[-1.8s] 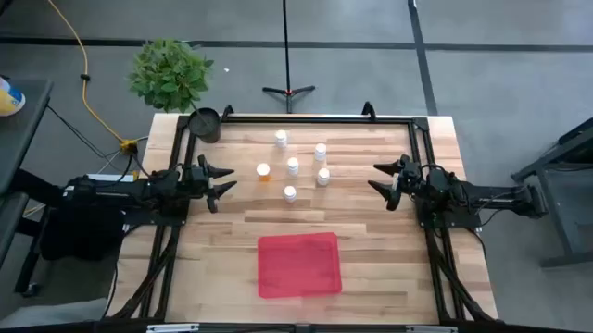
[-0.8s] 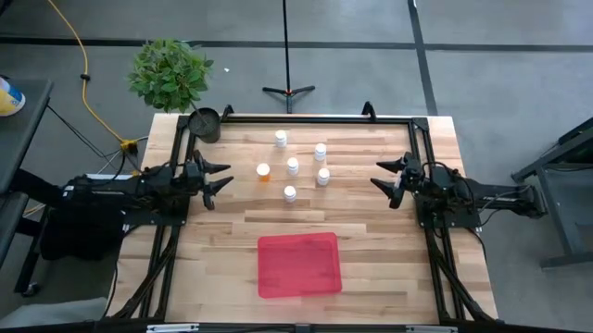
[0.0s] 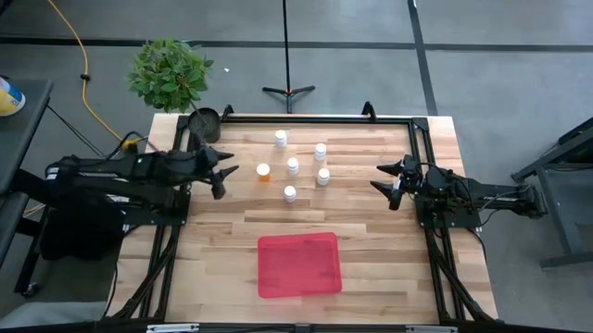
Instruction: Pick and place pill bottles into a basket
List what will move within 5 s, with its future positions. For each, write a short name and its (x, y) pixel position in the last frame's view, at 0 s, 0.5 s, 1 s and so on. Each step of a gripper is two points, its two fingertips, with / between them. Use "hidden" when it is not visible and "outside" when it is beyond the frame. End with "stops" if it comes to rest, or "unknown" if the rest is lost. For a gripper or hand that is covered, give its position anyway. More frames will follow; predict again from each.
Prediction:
robot's left gripper: (235, 155)/(241, 167) (254, 157)/(259, 169) (259, 159)/(269, 179) (260, 156)/(268, 177) (254, 152)/(266, 168) (252, 161)/(265, 176) (259, 161)/(272, 176) (256, 163)/(269, 179) (259, 166)/(271, 181) stops
robot's right gripper: (371, 183)/(377, 169) (371, 185)/(376, 173) (372, 192)/(376, 179) stops

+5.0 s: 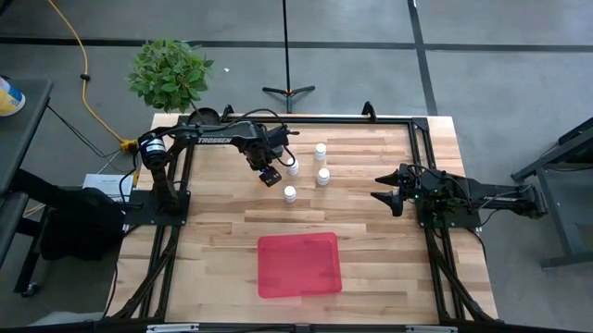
orange pill bottle: (264, 172) (261, 173) (261, 171) (269, 173) (283, 210) hidden hidden hidden hidden hidden hidden
robot's left gripper: (261, 169)/(268, 179) (257, 171)/(263, 181) (256, 171)/(261, 181) (265, 164)/(269, 175) (284, 201)/(283, 215) (298, 230)/(296, 248) (312, 243)/(309, 261) (317, 243)/(315, 260) (323, 231)/(323, 248) (323, 236)/(322, 252) (323, 240)/(322, 256)

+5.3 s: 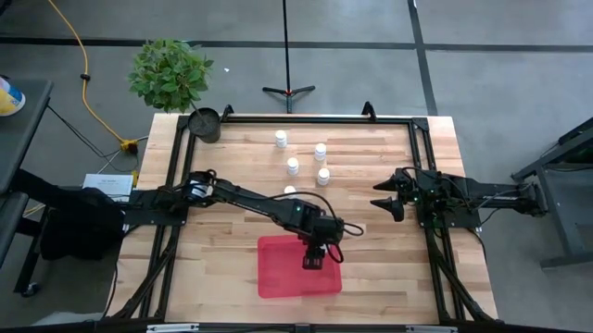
robot's left gripper: (323, 240)/(322, 255) (325, 240)/(324, 255) (325, 238)/(323, 257) (325, 225)/(325, 244) (327, 206)/(327, 226) (307, 180)/(311, 205) (292, 154)/(301, 175) (273, 120)/(288, 136) (263, 110)/(281, 121) (269, 120)/(286, 129) (271, 127)/(288, 136)

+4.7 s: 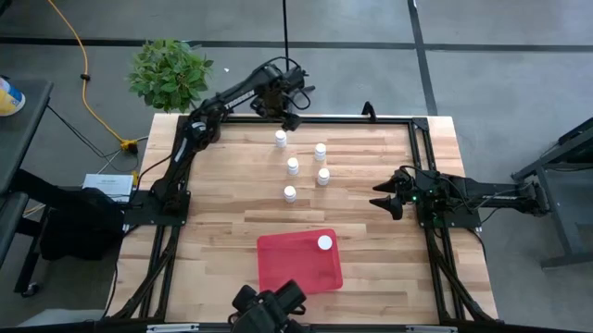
white pill bottle: (281, 139) (281, 139) (281, 139) (281, 139) (281, 139) (282, 139) (282, 139) (282, 139) (282, 139) (282, 139) (290, 129)
robot's left gripper: (269, 122)/(286, 132) (272, 126)/(288, 135) (273, 127)/(289, 135) (273, 128)/(289, 137) (270, 135)/(286, 144) (274, 131)/(290, 140) (272, 135)/(288, 145) (274, 134)/(290, 143) (275, 135)/(287, 143) (277, 136)/(286, 142) (280, 137)/(289, 142)

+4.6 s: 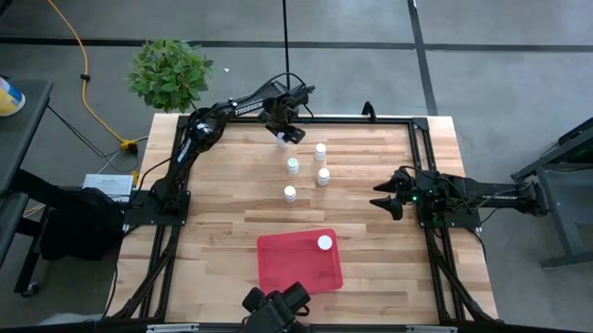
white pill bottle: (283, 139) (292, 127) (302, 115) (311, 104) (313, 98) (309, 134) (312, 191) hidden hidden hidden hidden
robot's left gripper: (278, 137)/(287, 143) (283, 134)/(292, 139) (294, 115)/(303, 120) (305, 101)/(312, 105) (310, 98)/(312, 102) (308, 132)/(304, 140) (308, 185)/(308, 198) (301, 219)/(306, 232) (292, 245)/(297, 259) (296, 246)/(299, 260) (307, 245)/(310, 259)

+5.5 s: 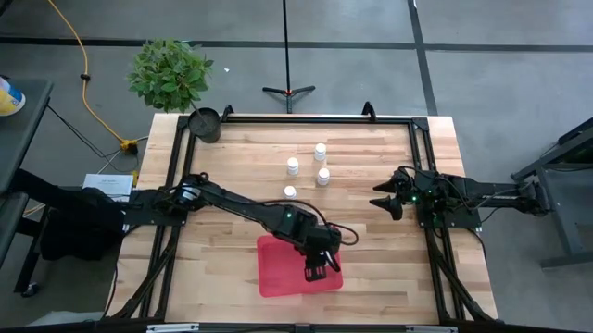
white pill bottle: (321, 254) (320, 256) (319, 257) (317, 257) hidden hidden hidden (304, 246) stops
robot's left gripper: (321, 249)/(323, 263) (327, 245)/(328, 259) (323, 250)/(323, 264) (317, 252)/(316, 266) (308, 251)/(307, 265) (304, 241)/(303, 254) (305, 236)/(304, 249) (304, 237)/(303, 255) (314, 220)/(313, 240) (313, 176)/(319, 197) (299, 131)/(310, 151)

